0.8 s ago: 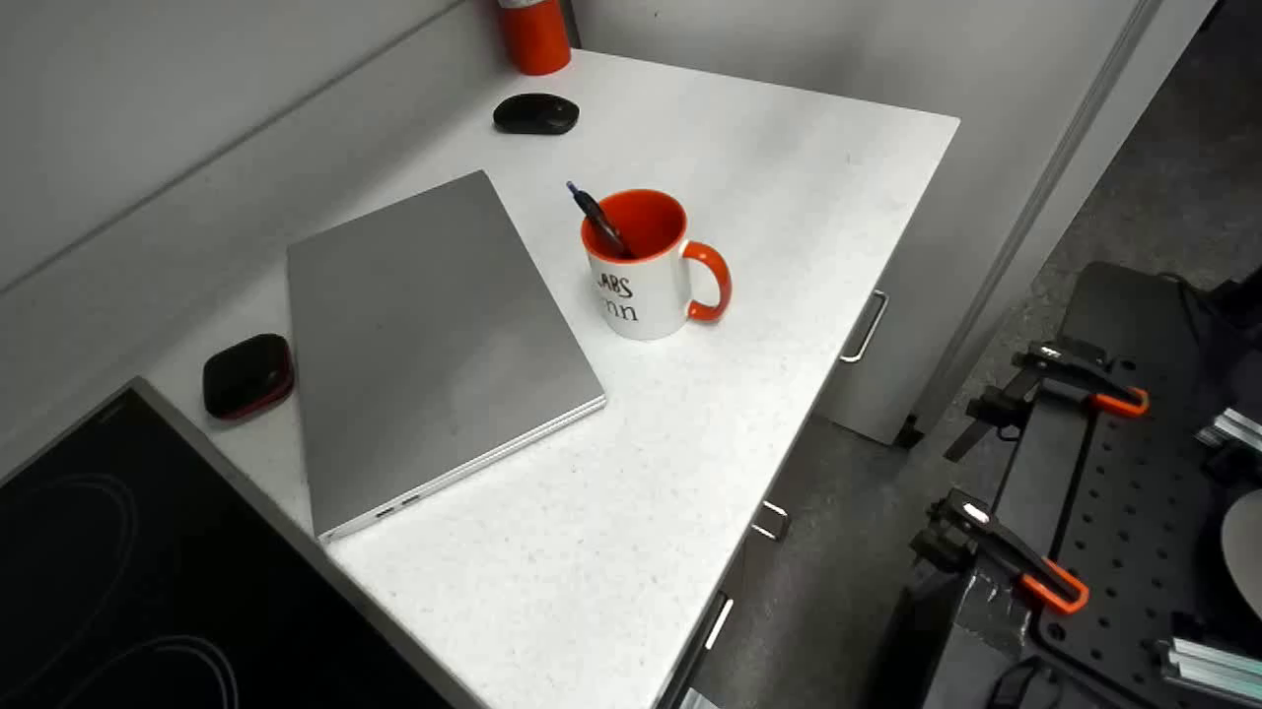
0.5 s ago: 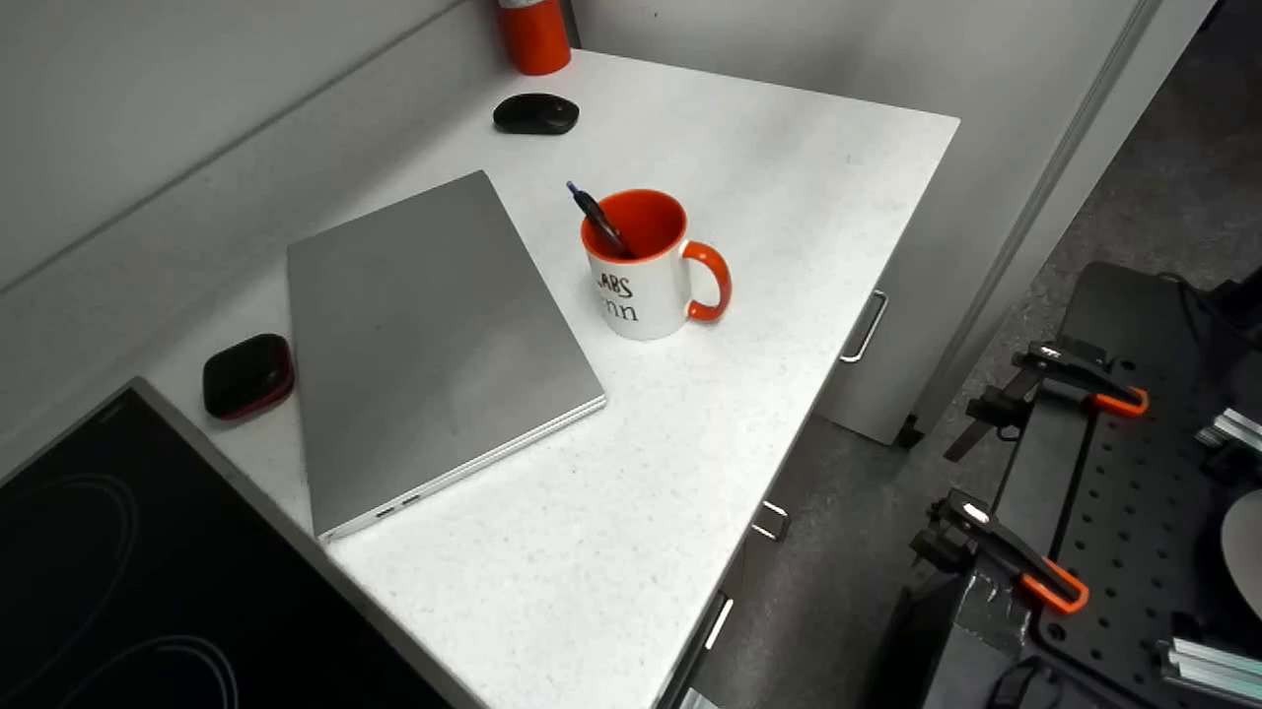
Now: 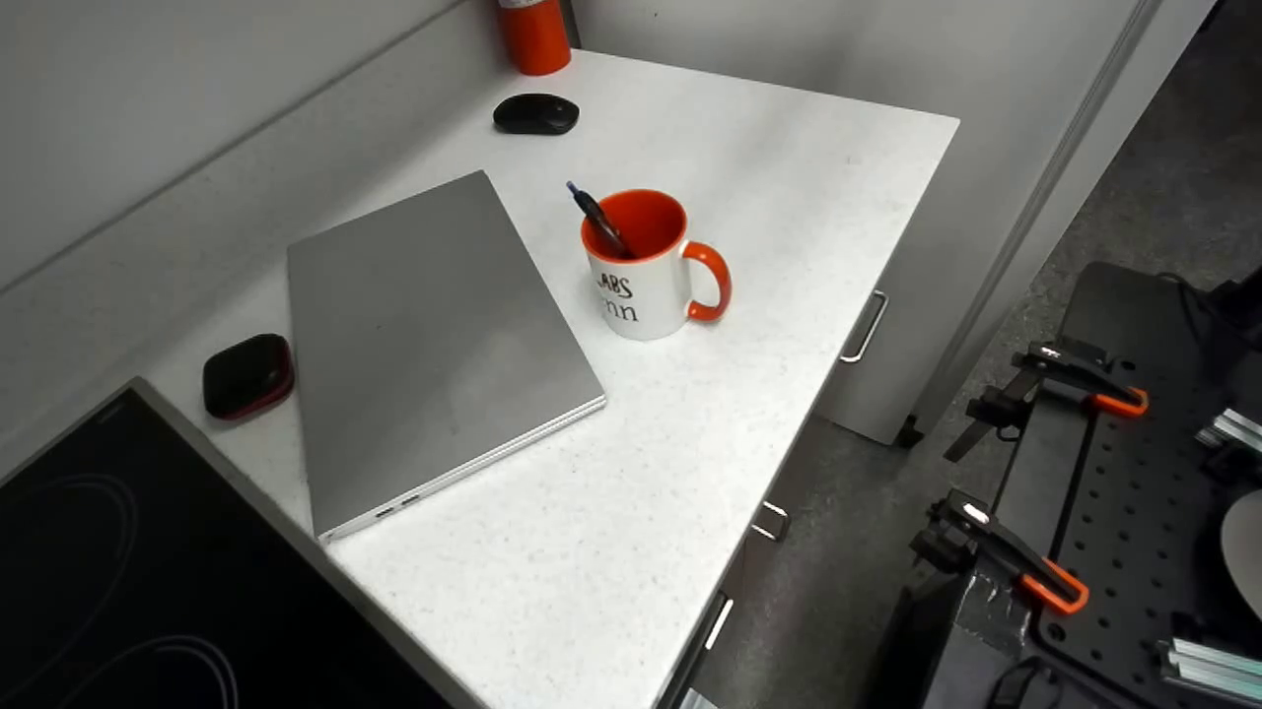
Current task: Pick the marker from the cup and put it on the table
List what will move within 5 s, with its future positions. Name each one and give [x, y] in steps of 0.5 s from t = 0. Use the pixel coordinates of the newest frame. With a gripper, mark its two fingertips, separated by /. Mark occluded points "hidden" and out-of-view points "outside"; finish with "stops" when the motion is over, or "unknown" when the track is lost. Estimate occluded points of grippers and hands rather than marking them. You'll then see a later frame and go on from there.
black pen: [615, 240] [615, 240] [615, 240] [615, 240] [615, 240] [615, 240] [615, 240] [615, 240] [615, 241] [613, 233] [649, 180]
robot gripper: outside [712, 71]/[763, 31] [678, 105]/[729, 64] [642, 141]/[692, 98] [622, 165]/[670, 122] [615, 176]/[663, 132] [579, 190]/[631, 140] [556, 218]/[604, 166] [560, 228]/[588, 195] [562, 210]/[573, 195] [590, 153]/[602, 137]

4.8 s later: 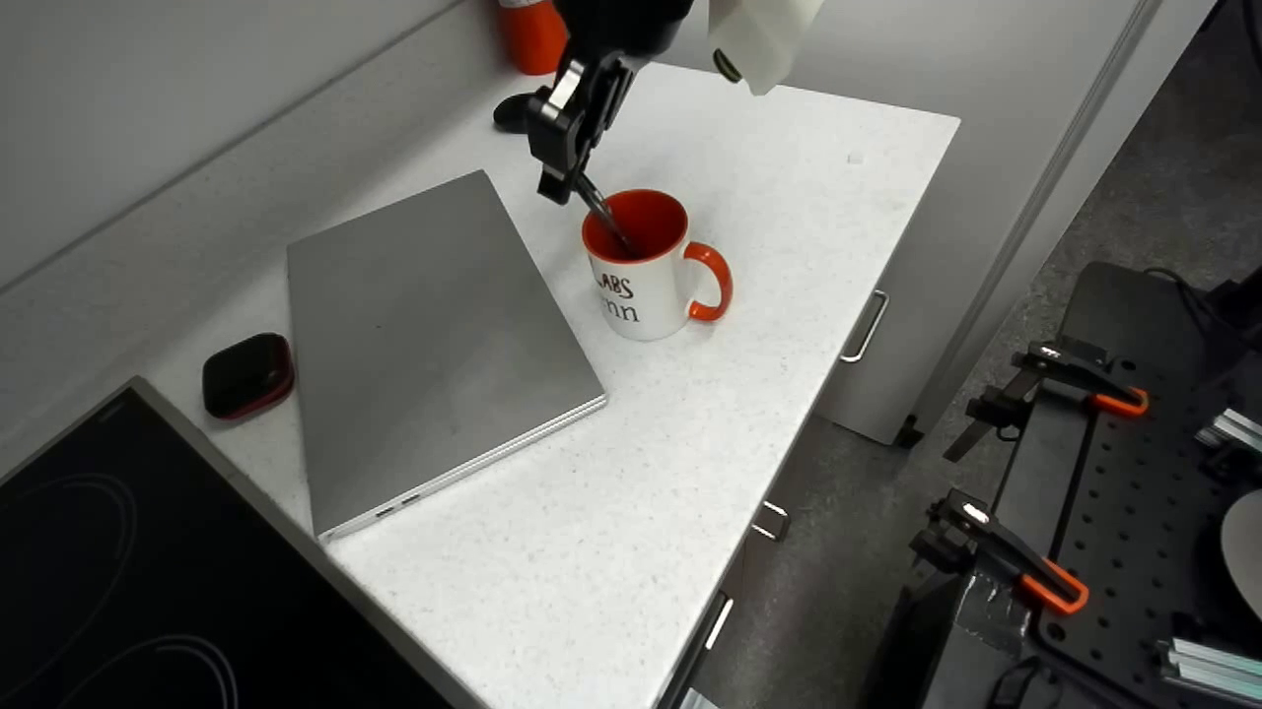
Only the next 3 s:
black pen: [609, 221] [708, 118] [788, 70] [795, 106] [748, 143] [718, 161] [712, 173]
robot gripper: [556, 195]/[568, 179] [641, 89]/[653, 75] [717, 42]/[728, 27] [732, 81]/[742, 66] [695, 116]/[705, 103] [670, 139]/[680, 128] [648, 147]/[677, 123]

